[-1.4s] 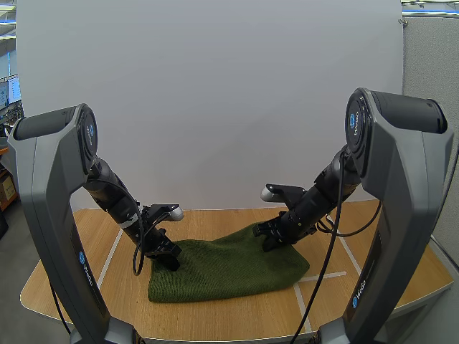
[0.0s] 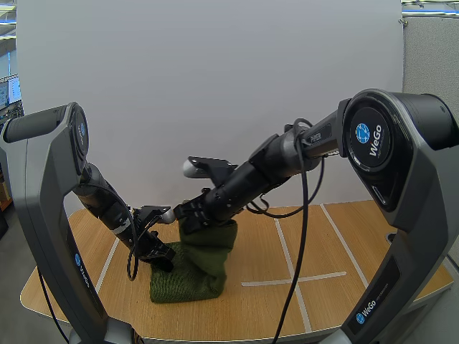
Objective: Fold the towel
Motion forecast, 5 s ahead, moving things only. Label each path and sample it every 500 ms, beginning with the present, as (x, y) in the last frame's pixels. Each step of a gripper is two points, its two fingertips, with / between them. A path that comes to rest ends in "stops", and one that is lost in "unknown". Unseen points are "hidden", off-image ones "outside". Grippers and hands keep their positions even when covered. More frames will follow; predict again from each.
dark green towel: (195, 261) (193, 264) (192, 266) (190, 268) (189, 267) (187, 268) (184, 272) stops
robot's left gripper: (171, 270)/(171, 270) (168, 266)/(168, 266) (164, 262)/(164, 262) (143, 246)/(143, 246) (137, 244)/(137, 244) (121, 237)/(121, 237) (122, 231)/(122, 231) (126, 229)/(126, 229) stops
robot's right gripper: (188, 228)/(191, 228) (183, 240)/(186, 240) (187, 250)/(189, 250) (184, 250)/(188, 250) (154, 234)/(174, 234) (143, 231)/(163, 228) (203, 206)/(223, 199) (230, 239)/(230, 239) (220, 255)/(220, 255) (208, 261)/(208, 261) (202, 283)/(202, 283)

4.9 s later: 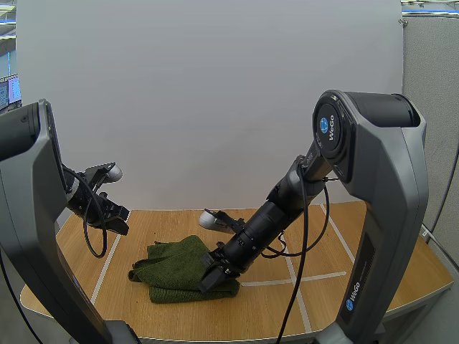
dark green towel: (184, 272) (183, 272) (183, 273) (182, 275) (182, 280) (182, 282) (182, 282) (182, 282) (182, 282) (178, 273) (176, 259)
robot's left gripper: (127, 230)/(127, 230) (127, 230)/(127, 230) (127, 230)/(127, 230) (127, 230)/(127, 230) (127, 230)/(127, 230) (132, 255)/(132, 255) (129, 271)/(147, 269) (130, 278)/(148, 275) (137, 290)/(154, 287) (145, 282)/(146, 282) (145, 254)/(146, 254)
robot's right gripper: (203, 287)/(203, 287) (221, 246)/(221, 246) (211, 261)/(211, 261) (196, 279)/(196, 279) (199, 302)/(199, 302) (200, 264)/(200, 264) (206, 254)/(206, 254) (214, 253)/(214, 253) stops

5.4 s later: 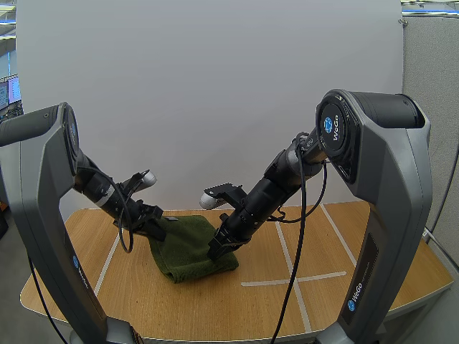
dark green towel: (190, 248) (187, 242) (184, 238) (183, 237) (182, 236) (183, 237) (184, 239) (193, 245) (211, 256) (214, 257) (214, 257)
robot's left gripper: (160, 244)/(161, 244) (164, 219)/(165, 219) (165, 220)/(166, 219) (162, 209)/(163, 209) (164, 218)/(164, 218) (164, 226)/(165, 226) (156, 227)/(169, 227) (152, 205)/(167, 206) (157, 218)/(171, 218) (161, 211)/(175, 215) (199, 221)/(200, 221)
robot's right gripper: (212, 256)/(212, 256) (216, 264)/(216, 264) (214, 264)/(214, 264) (208, 231)/(208, 231) (201, 229)/(201, 229) (203, 246)/(203, 246) (203, 246)/(203, 246) (212, 257)/(212, 257) (237, 261)/(237, 261) (237, 245)/(237, 245) (230, 208)/(230, 208)

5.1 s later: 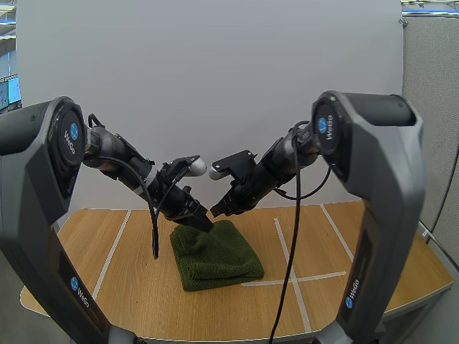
dark green towel: (214, 257) (214, 257) (213, 254) (212, 251) (218, 250) (228, 250) stops
robot's left gripper: (208, 226)/(208, 226) (203, 246)/(203, 246) (199, 259)/(199, 259) (192, 250)/(192, 250) (210, 252)/(210, 252) (217, 240)/(217, 240) (206, 232)/(206, 232) (203, 239)/(203, 239) (205, 257)/(205, 257) (205, 266)/(205, 266) (205, 249)/(205, 249)
robot's right gripper: (228, 210)/(228, 210) (226, 225)/(226, 225) (236, 229)/(236, 229) (256, 225)/(256, 225) (265, 202)/(265, 202) (267, 210)/(267, 210) (266, 223)/(266, 223) (264, 238)/(264, 238) (263, 255)/(263, 255) (264, 265)/(264, 265) (265, 235)/(265, 235)

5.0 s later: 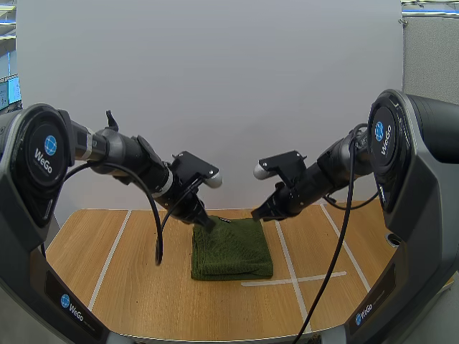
dark green towel: (231, 249) (231, 249) (231, 249) (231, 249) (231, 249) (231, 249) (231, 249) (231, 249) (231, 249) (237, 247) (243, 243)
robot's left gripper: (205, 249)/(205, 249) (211, 216)/(211, 216) (206, 229)/(206, 229) (205, 234)/(205, 234) (177, 220)/(177, 220) (175, 234)/(192, 233) (185, 247)/(201, 241) (193, 248)/(209, 242) (207, 248)/(223, 243) (230, 246)/(246, 241) (241, 249)/(256, 244)
robot's right gripper: (265, 235)/(265, 235) (254, 210)/(254, 210) (255, 224)/(255, 224) (254, 232)/(254, 232) (270, 216)/(270, 216) (277, 231)/(277, 231) (276, 244)/(276, 244) (271, 250)/(271, 250) (262, 251)/(262, 251) stops

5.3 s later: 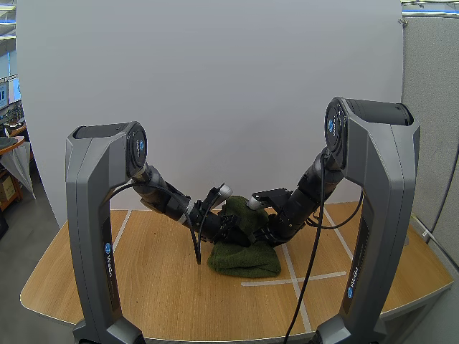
dark green towel: (243, 241) (207, 225) (106, 213) (80, 220) (83, 224) (88, 223) (94, 224) (94, 223) (88, 222) (86, 220) (83, 219)
robot's left gripper: (245, 248)/(250, 246) (227, 239)/(232, 238) (130, 211)/(136, 212) (77, 222)/(81, 224) (81, 229)/(85, 232) (87, 227)/(90, 229) (100, 231)/(104, 232) (96, 229)/(100, 231) (85, 227)/(89, 229) (83, 225)/(87, 226) (74, 219)/(86, 224)
robot's right gripper: (262, 251)/(262, 251) (264, 240)/(264, 240) (268, 239)/(268, 239) (264, 208)/(264, 208) (274, 208)/(274, 208) stops

